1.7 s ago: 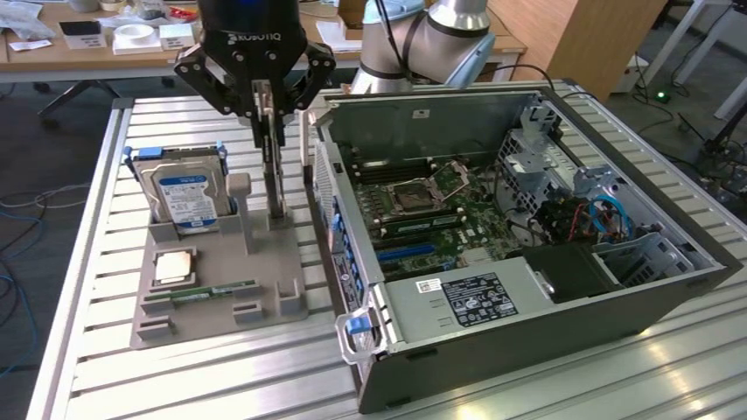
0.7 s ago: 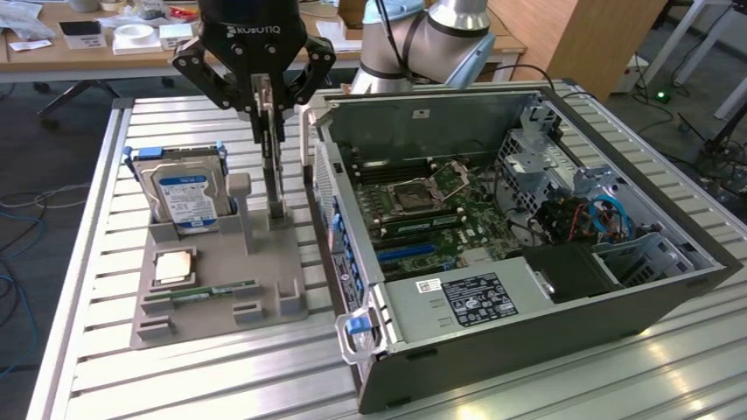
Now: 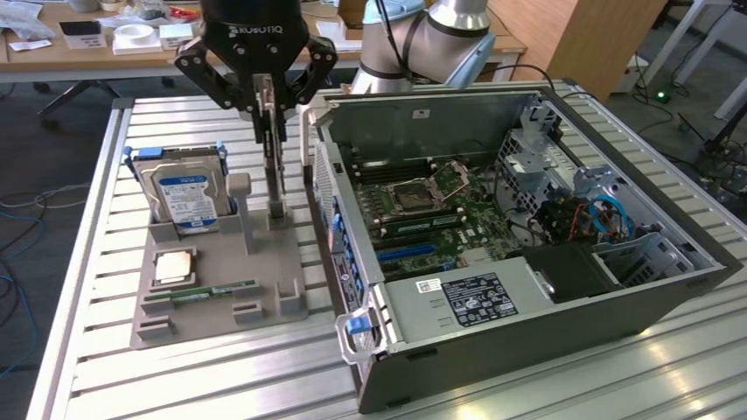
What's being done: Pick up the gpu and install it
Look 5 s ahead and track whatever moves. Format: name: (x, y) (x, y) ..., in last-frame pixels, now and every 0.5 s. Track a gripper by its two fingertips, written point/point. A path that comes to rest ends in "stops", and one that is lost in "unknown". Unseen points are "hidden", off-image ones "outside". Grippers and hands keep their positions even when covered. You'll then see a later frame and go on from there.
graphics card: (271, 144) (275, 139) (279, 136) (284, 135) (288, 135) (292, 135) (296, 134) (301, 133) (305, 133) (309, 133) (313, 132)
gripper: (279, 138)/(262, 139) (283, 138)/(266, 139) (288, 138)/(272, 138) (292, 137)/(276, 138) (296, 137)/(279, 138) (299, 136)/(283, 137) (303, 136)/(287, 137) (307, 136)/(291, 136) (310, 135)/(294, 136) (314, 135)/(298, 136) (318, 134)/(302, 135)

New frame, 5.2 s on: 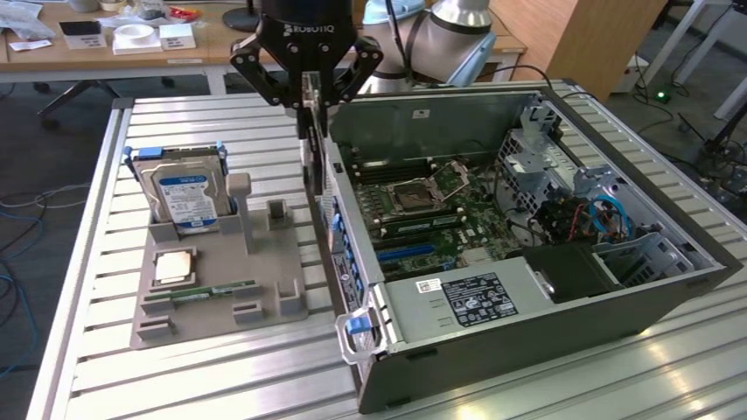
graphics card: (314, 132) (320, 131) (327, 130) (335, 128) (338, 127) (342, 127) (346, 126) (350, 126) (356, 125) (361, 124) (367, 124)
gripper: (319, 134)/(303, 135) (324, 134)/(308, 134) (332, 132)/(316, 133) (338, 130)/(323, 131) (341, 130)/(326, 130) (344, 129)/(329, 130) (348, 128)/(333, 129) (351, 127)/(336, 128) (356, 126)/(341, 127) (362, 125)/(347, 126) (367, 124)/(353, 125)

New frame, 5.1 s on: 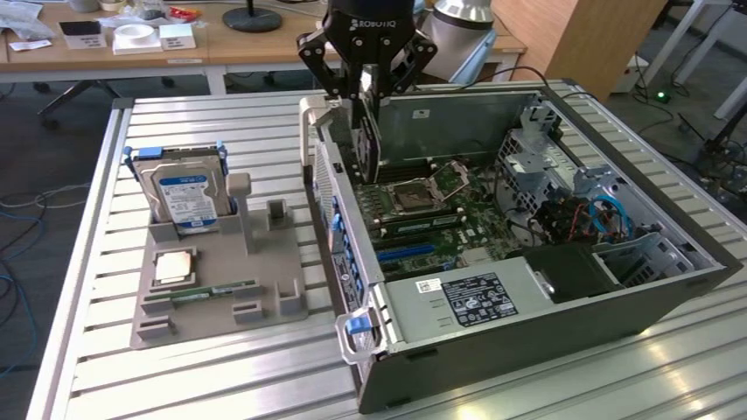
graphics card: (368, 124) (372, 123) (377, 122) (381, 122) (386, 121) (390, 120) (395, 119) (399, 119) (404, 118) (408, 117) (412, 117)
gripper: (368, 124)/(354, 125) (373, 123)/(358, 124) (377, 122)/(363, 123) (382, 122)/(367, 122) (386, 121)/(372, 122) (390, 120)/(376, 121) (394, 119)/(380, 120) (398, 119)/(384, 119) (402, 118)/(388, 119) (406, 117)/(392, 118) (410, 116)/(396, 117)

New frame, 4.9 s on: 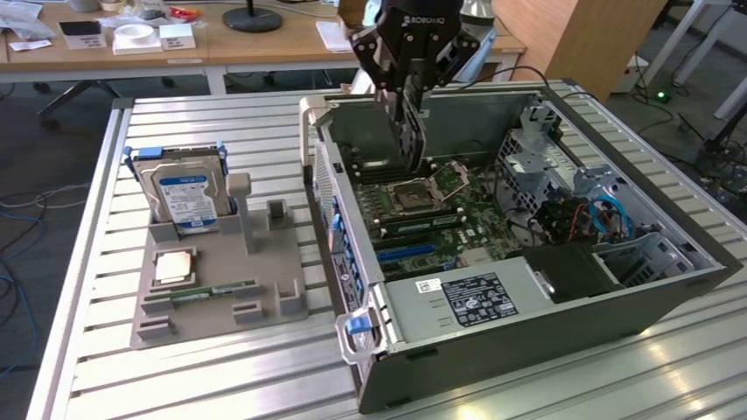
graphics card: (411, 117) (414, 116) (418, 115) (421, 114) (425, 113) (427, 113) (428, 112) (430, 112) stops
gripper: (409, 116)/(395, 117) (413, 116)/(399, 116) (417, 115)/(403, 116) (420, 114)/(407, 115) (423, 113)/(410, 114) (425, 112)/(412, 113) (427, 111)/(414, 112) (429, 111)/(415, 111) (430, 110)/(417, 111) stops

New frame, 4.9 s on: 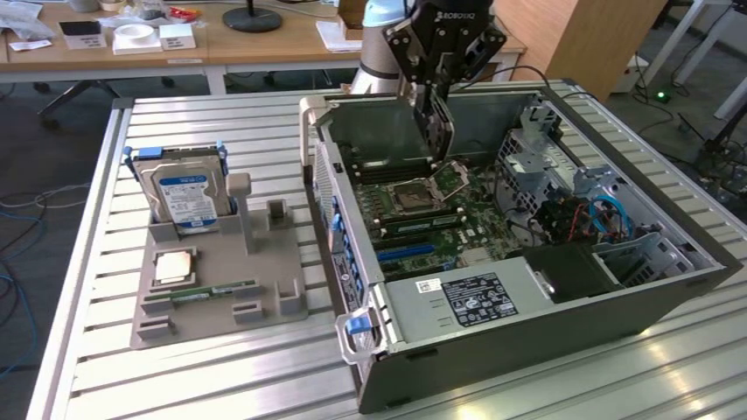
graphics card: (435, 111) (438, 110) (441, 109) (446, 108) (449, 108) (452, 108) (456, 108) (459, 107) (462, 107) (465, 106) (469, 106)
gripper: (435, 108)/(422, 109) (438, 107)/(425, 108) (441, 107)/(429, 107) (446, 106)/(434, 107) (450, 105)/(437, 106) (453, 105)/(441, 106) (457, 105)/(444, 105) (460, 104)/(447, 105) (463, 104)/(451, 104) (466, 103)/(454, 104) (470, 103)/(458, 103)

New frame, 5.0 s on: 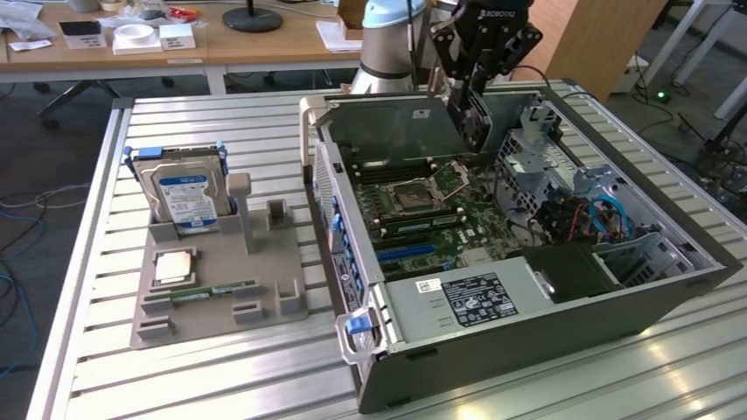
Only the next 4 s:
graphics card: (469, 106) (475, 105) (482, 105) (489, 104) (497, 104) (504, 104) (506, 105) stops
gripper: (470, 103)/(458, 103) (476, 102)/(464, 103) (483, 101)/(471, 102) (491, 100)/(480, 101) (501, 100)/(489, 100) (509, 99)/(498, 100) (509, 99)/(498, 100) (512, 102)/(501, 103) (514, 104)/(502, 104)

